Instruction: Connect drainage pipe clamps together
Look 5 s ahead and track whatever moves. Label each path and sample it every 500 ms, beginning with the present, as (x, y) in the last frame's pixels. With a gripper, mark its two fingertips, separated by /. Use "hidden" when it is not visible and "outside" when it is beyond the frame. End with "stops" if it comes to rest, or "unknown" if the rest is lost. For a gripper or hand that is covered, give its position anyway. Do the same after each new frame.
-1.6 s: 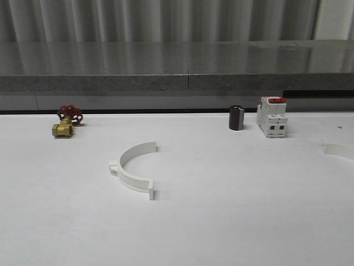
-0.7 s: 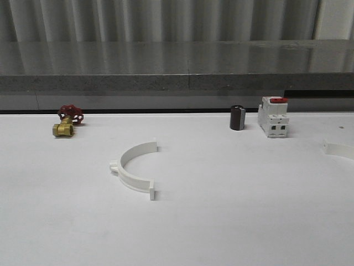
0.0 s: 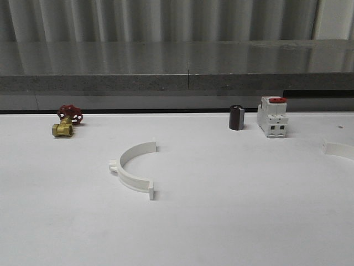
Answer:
white half-ring pipe clamp: (350, 157) (350, 157) (350, 157) (350, 157) (349, 157) (323, 157) (262, 158) (200, 159) (186, 161) (181, 163) (175, 162)
robot's right gripper: outside outside outside outside outside (285, 138)/(299, 140) (219, 147)/(231, 148) (202, 156)/(214, 158) (199, 157)/(211, 158) (194, 159)/(206, 161) (188, 161)/(200, 163)

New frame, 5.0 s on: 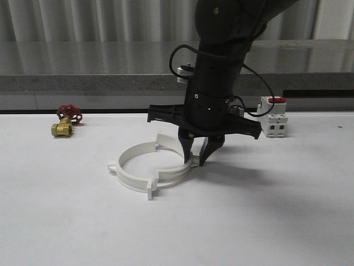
robot's right gripper: (188, 161)/(200, 163) (181, 162)/(205, 166) (190, 120)/(215, 122) (291, 54)/(325, 54) outside outside outside outside outside outside outside

